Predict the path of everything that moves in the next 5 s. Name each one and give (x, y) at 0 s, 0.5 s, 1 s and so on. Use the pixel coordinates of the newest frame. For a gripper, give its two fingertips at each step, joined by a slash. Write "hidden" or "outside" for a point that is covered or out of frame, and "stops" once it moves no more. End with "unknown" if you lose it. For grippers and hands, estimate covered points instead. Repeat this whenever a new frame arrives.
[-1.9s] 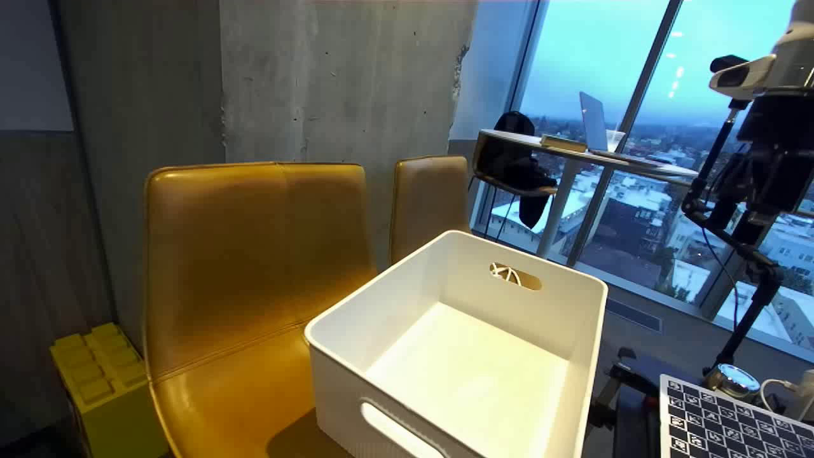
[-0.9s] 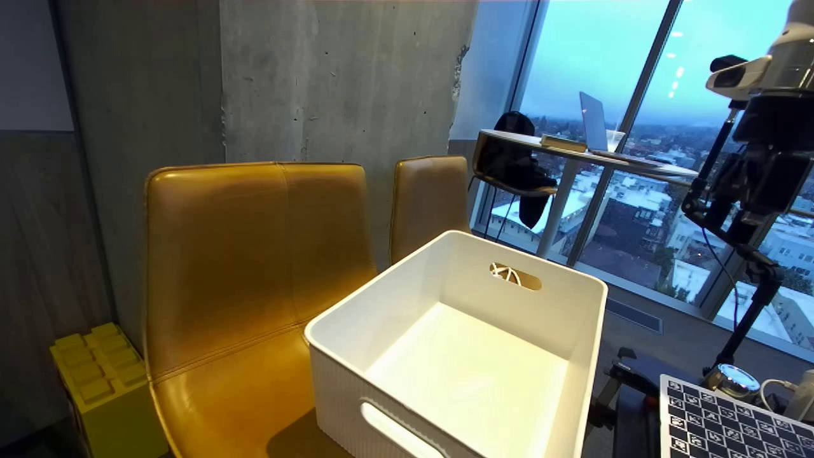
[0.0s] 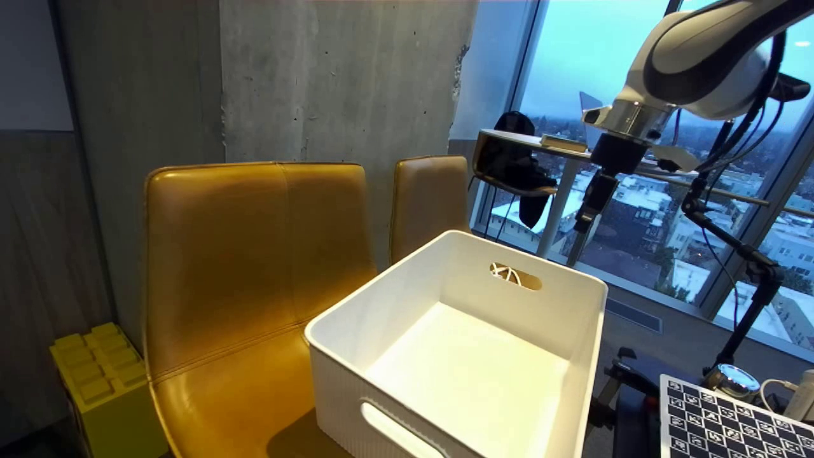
gray-white braided rope: hidden hidden hidden hidden hidden hidden hidden hidden (503, 150) (511, 54) (511, 59)
gripper: (581, 221)/(581, 231) (571, 235)/(564, 247) (555, 261)/(539, 273) (543, 292)/(522, 301) (528, 294)/(507, 300) (524, 304)/(516, 306) (521, 297)/(518, 298) (519, 214)/(516, 215) (524, 103)/(521, 102) outside outside

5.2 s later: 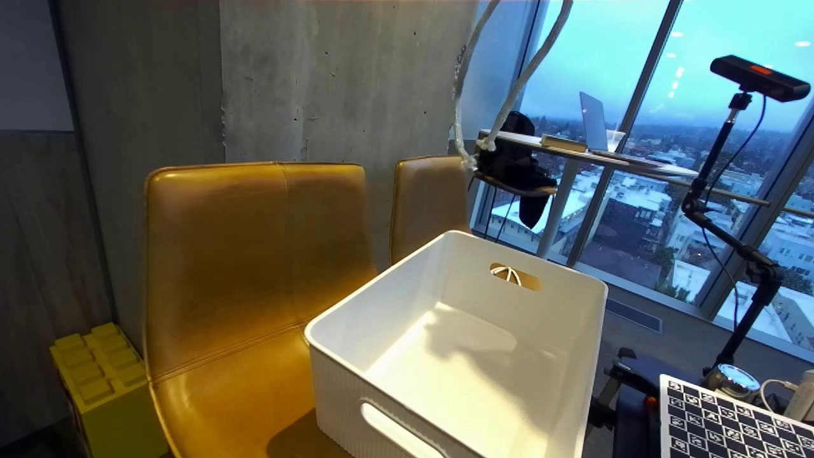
gray-white braided rope: (511, 61) (526, 118) (535, 201) (502, 323) (491, 364) stops
gripper: outside (547, 34)/(545, 32) (551, 113)/(549, 112) (555, 152)/(546, 151) (561, 180)/(545, 185) (568, 212)/(550, 219) (557, 245)/(537, 253) (526, 267)/(504, 276) (512, 282)/(489, 291) (510, 295)/(487, 306) (509, 299)/(486, 312)

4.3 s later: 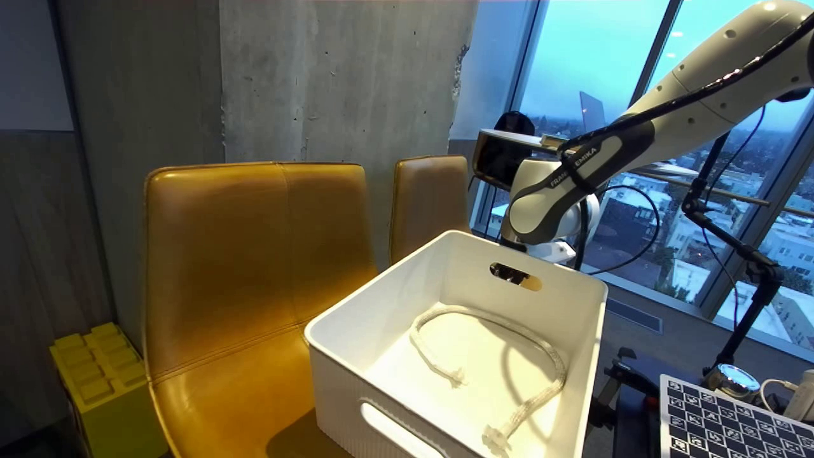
thick cream twisted rope: hidden hidden hidden hidden hidden hidden hidden (473, 181) (470, 105) (488, 138) (546, 258)
gripper: (512, 291)/(489, 301) (508, 298)/(486, 311) (510, 297)/(487, 310) (515, 295)/(491, 308) (516, 303)/(502, 310) (510, 304)/(507, 305) (505, 248)/(502, 249) (511, 146)/(508, 146) (521, 34)/(518, 32) (541, 60)/(539, 59) (598, 175)/(597, 176)

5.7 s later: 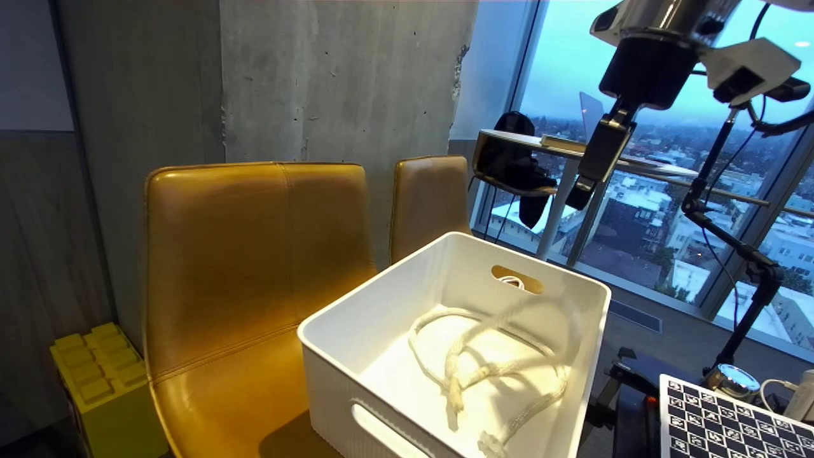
thick cream twisted rope: (513, 347) (504, 378) stops
thin white knotted cord: (504, 281) (504, 281) (504, 281) (504, 281) (504, 281) (504, 281) (504, 281) (504, 281) (504, 281) (499, 274) (491, 263)
gripper: (577, 203)/(574, 207) (577, 195)/(569, 202) (581, 204)/(569, 212) (573, 214)/(559, 221) (566, 237)/(550, 246) (548, 251)/(531, 261) (522, 261)/(506, 272) (504, 273)/(488, 284) (505, 279)/(490, 290) (498, 285)/(491, 290) (492, 280)/(491, 281)

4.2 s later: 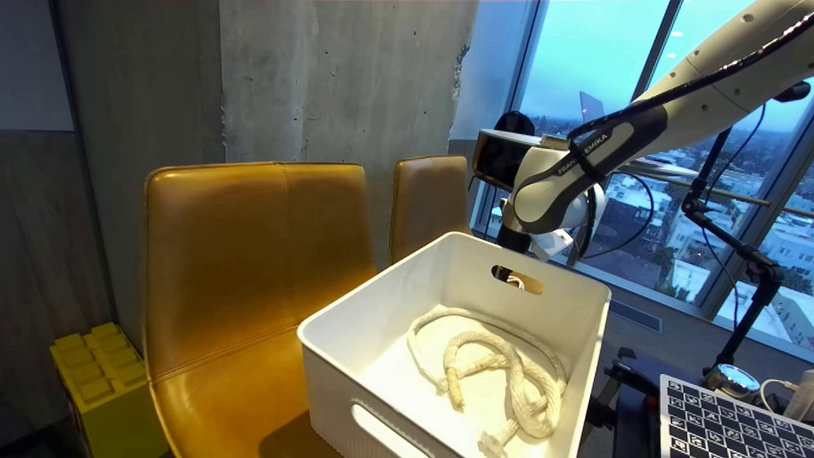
thin white knotted cord: (504, 281) (496, 270) (488, 259) (480, 245) (471, 195) (480, 163) (508, 152) (517, 180) (514, 234) (498, 277) (462, 294)
gripper: (502, 282)/(489, 291) (495, 286)/(493, 288) (490, 266)/(489, 266) (482, 188)/(481, 189) (478, 107)/(477, 107) (488, 21)/(487, 21) outside (633, 147)/(634, 148) (646, 225)/(647, 226) (559, 198)/(559, 199) (503, 217)/(502, 218)

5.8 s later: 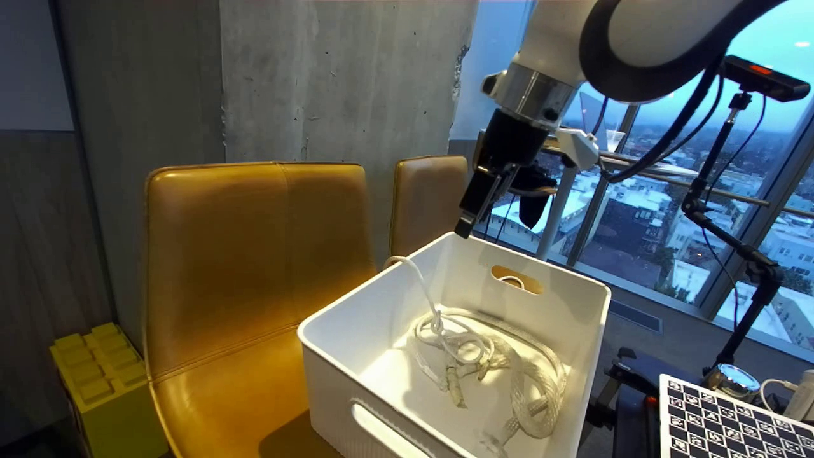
thin white knotted cord: (443, 323) (442, 323) (441, 323) (441, 323) (441, 323) (442, 322) (440, 313) (428, 283) (457, 228) (532, 211) (623, 233)
gripper: (479, 219)/(463, 235) (437, 233)/(417, 251) (411, 235)/(388, 255) (396, 233)/(373, 254) (391, 252)/(368, 276) (386, 267)/(374, 279) (386, 257)/(385, 258) (404, 197)/(403, 197) (449, 109)/(448, 109) (584, 23)/(585, 23) (709, 123)/(712, 123)

